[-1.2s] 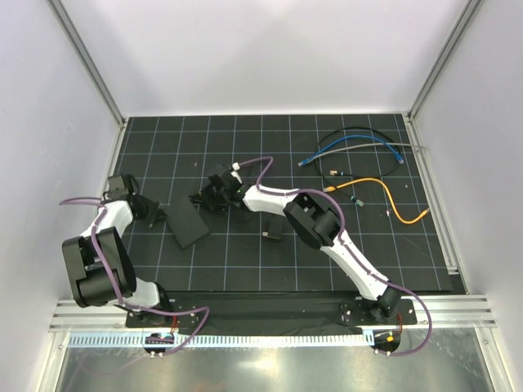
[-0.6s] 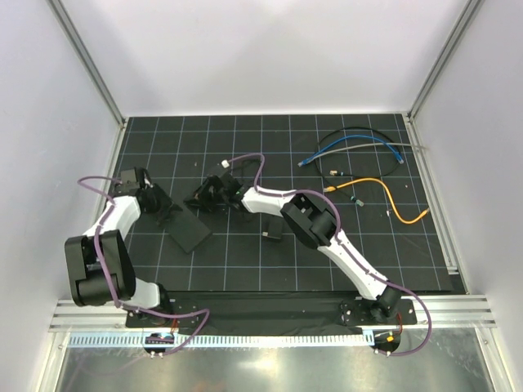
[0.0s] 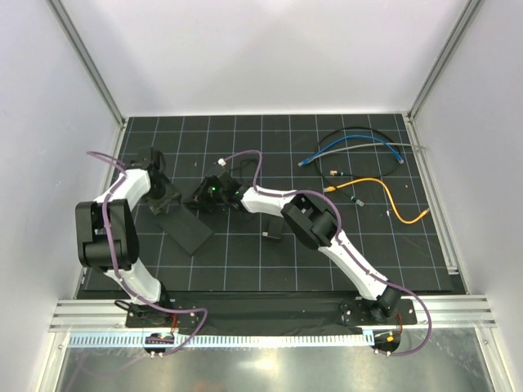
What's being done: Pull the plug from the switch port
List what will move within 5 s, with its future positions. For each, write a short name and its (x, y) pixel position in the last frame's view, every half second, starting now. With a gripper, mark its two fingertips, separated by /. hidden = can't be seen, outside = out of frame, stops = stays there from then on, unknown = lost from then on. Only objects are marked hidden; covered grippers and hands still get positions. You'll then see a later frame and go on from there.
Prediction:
black barrel plug on thin cord: (186, 203) (186, 203) (188, 201) (195, 196) (216, 203) (241, 219) (265, 223) (285, 217) (293, 215) stops
left gripper: (180, 198)/(155, 212) (184, 196)/(159, 209) (186, 197)/(163, 209) (187, 201)/(166, 212) (192, 200)/(168, 212) (198, 202)/(170, 214) (201, 209)/(171, 223) (203, 214)/(173, 229) (192, 222)/(168, 240) (172, 232)/(158, 254) (177, 235)/(165, 256)
right gripper: (187, 206)/(185, 201) (188, 206)/(185, 201) (190, 204)/(188, 199) (198, 199)/(196, 194) (219, 204)/(215, 200) (244, 218)/(239, 216) (268, 220)/(261, 219) (287, 214)/(278, 214) (276, 214)/(265, 215) (244, 217)/(232, 219) (228, 223)/(220, 225)

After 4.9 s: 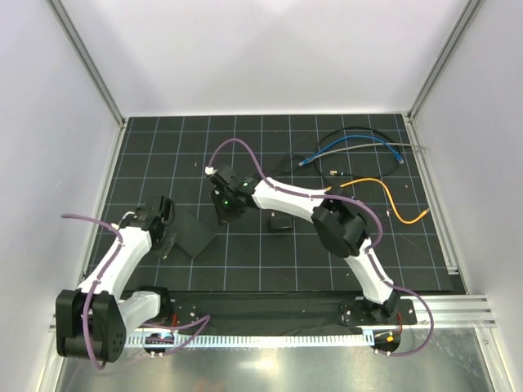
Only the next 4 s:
flat black network switch: (189, 233) (190, 231) (202, 221) (209, 220) (211, 219) (214, 218) (214, 217) (212, 212) (211, 209)
left gripper: (177, 236)/(164, 257) (182, 228)/(168, 248) (194, 205)/(177, 220) (208, 192)/(195, 204) (191, 187)/(167, 208) (196, 223)/(170, 248) (198, 221)/(176, 241) (199, 203)/(176, 221) (197, 185)/(169, 206)
right gripper: (229, 222)/(221, 224) (224, 229)/(217, 229) (224, 233)/(217, 230) (219, 239)/(211, 236) (234, 226)/(225, 220) (253, 203)/(241, 203) (244, 209)/(236, 210) (238, 215)/(231, 214) (252, 208)/(243, 207)

